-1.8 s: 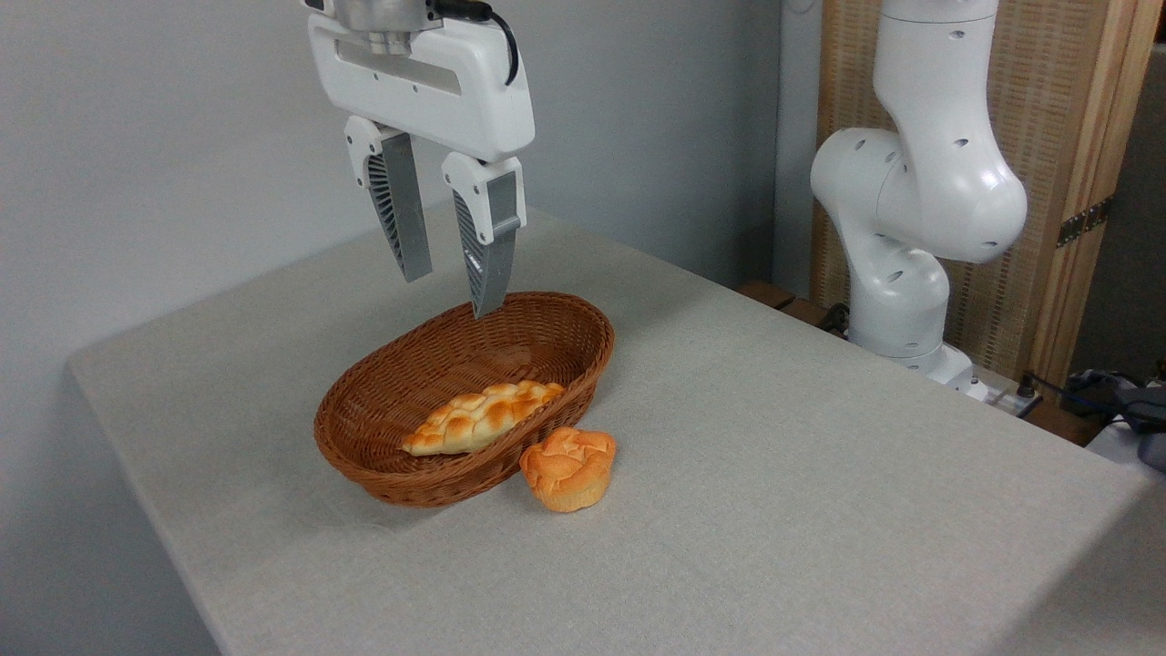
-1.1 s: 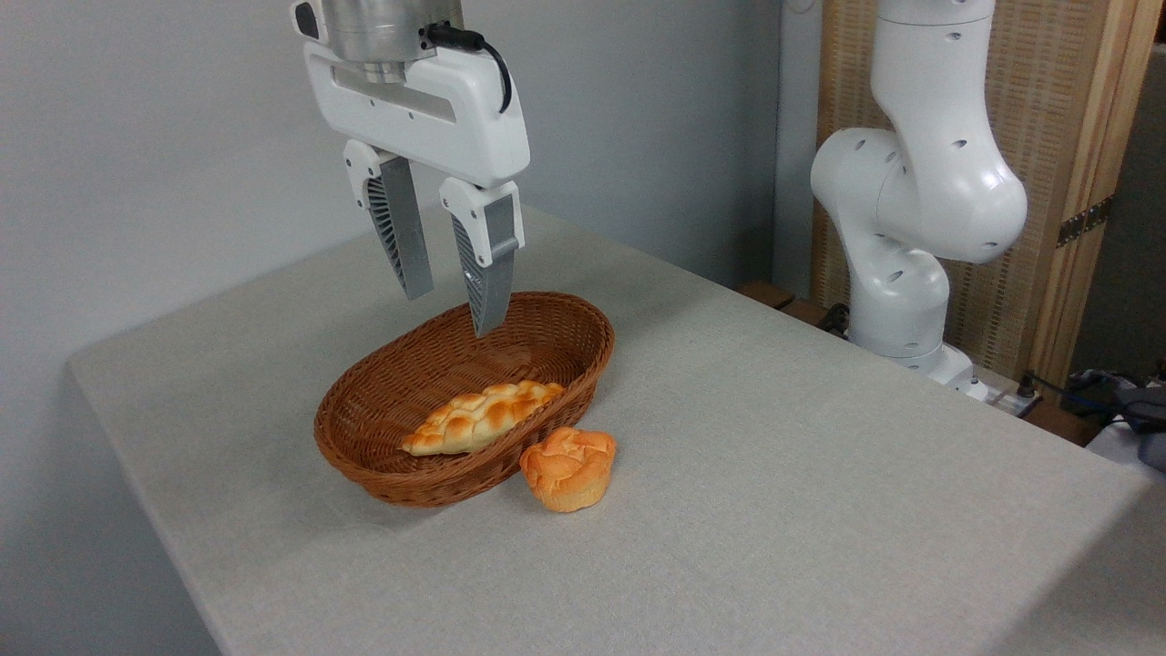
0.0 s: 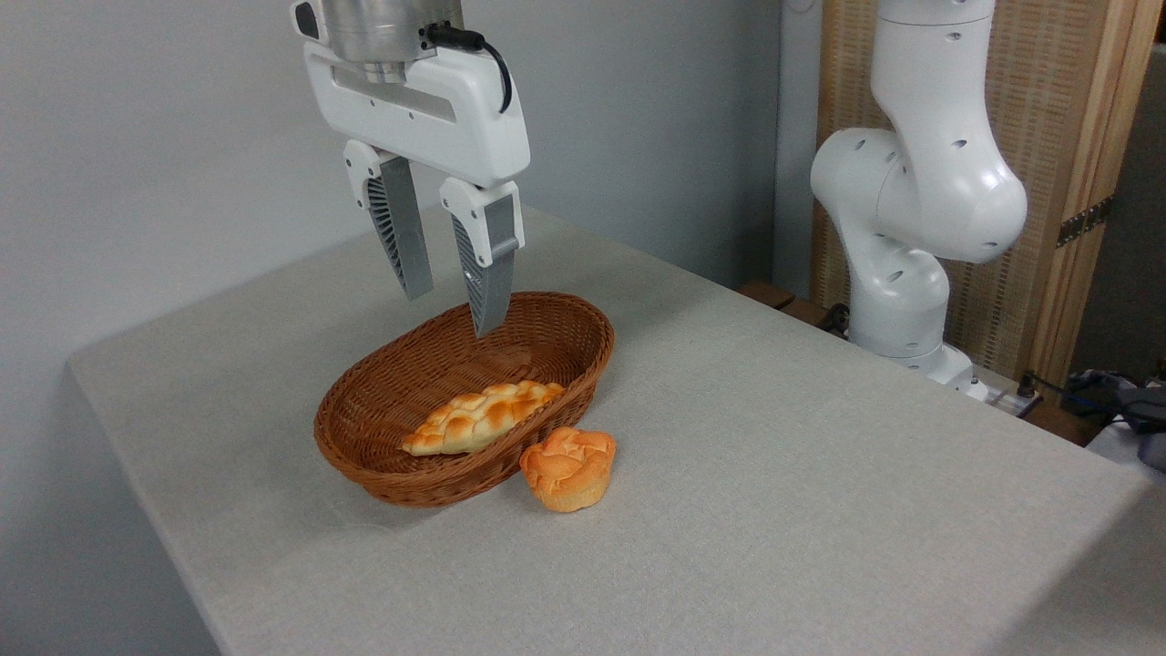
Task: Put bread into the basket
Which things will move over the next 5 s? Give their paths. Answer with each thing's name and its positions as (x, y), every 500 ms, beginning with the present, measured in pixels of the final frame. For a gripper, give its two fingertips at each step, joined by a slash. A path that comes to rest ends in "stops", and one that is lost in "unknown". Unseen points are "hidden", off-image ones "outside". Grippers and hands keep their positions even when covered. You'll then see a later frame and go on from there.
white gripper with grey fingers: (490, 332)/(419, 295) (490, 332)/(419, 295) (490, 332)/(419, 295) (496, 330)/(428, 293) (508, 335)/(451, 296) (544, 371)/(527, 319) (579, 406)/(603, 343) (577, 446)/(613, 384) (574, 477)/(620, 416) (569, 491)/(618, 431) (564, 496)/(612, 438)

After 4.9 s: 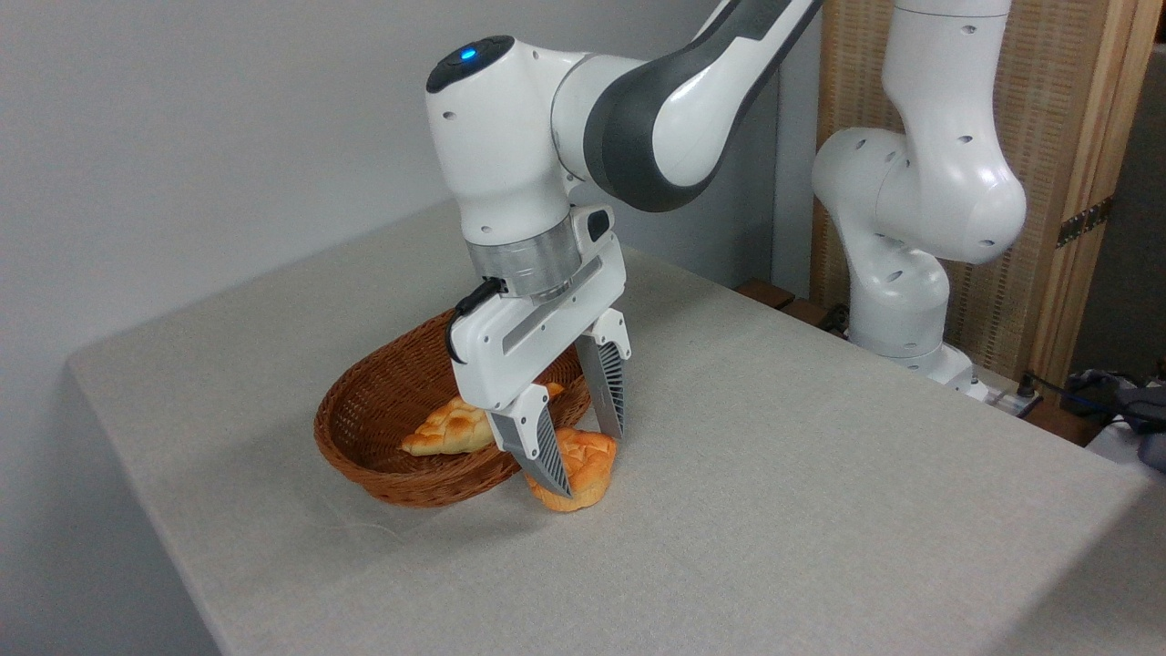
round orange bread roll: (568, 468) (570, 466) (571, 464) (572, 463) (571, 462) (571, 461) (553, 451) (522, 427) (482, 378) (442, 329) (443, 352)
white gripper with grey fingers: (563, 496)/(612, 437) (568, 495)/(613, 441) (572, 494)/(613, 445) (576, 493)/(613, 448) (578, 489)/(611, 449) (580, 485)/(608, 450) (566, 471)/(592, 439) (540, 444)/(562, 414) (507, 389)/(513, 364) (473, 334)/(464, 313) (470, 334)/(448, 295)

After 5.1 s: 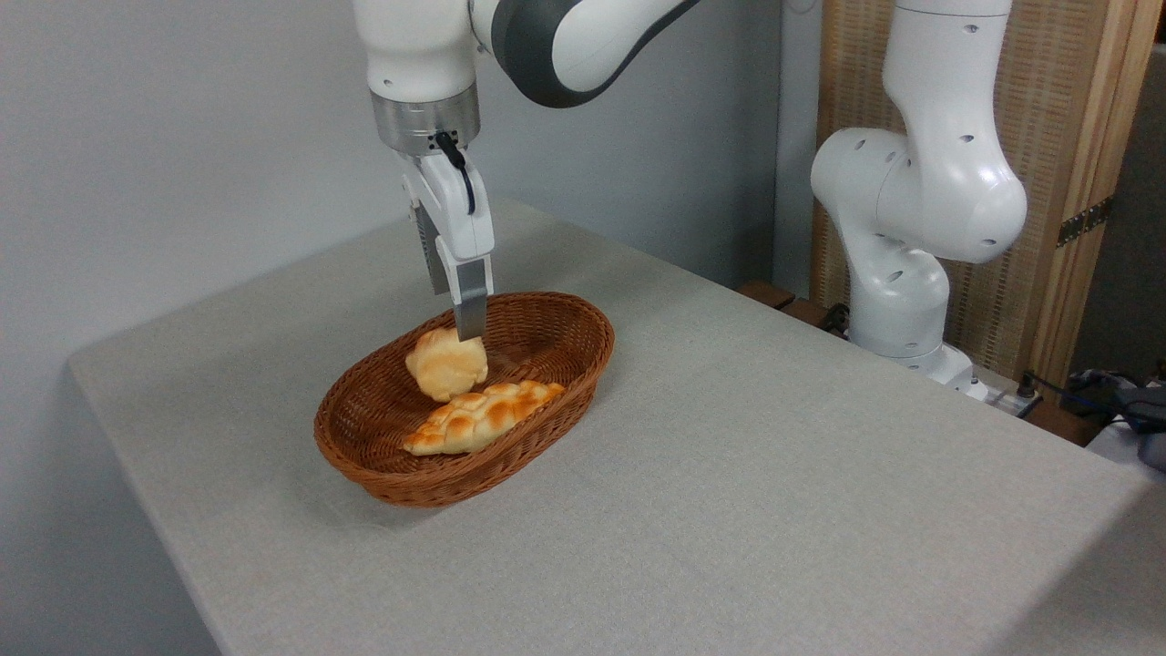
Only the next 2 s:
white gripper with grey fingers: (472, 337)/(446, 292) (454, 324)/(423, 275) (459, 327)/(417, 281) (464, 330)/(412, 287) (468, 332)/(408, 292)

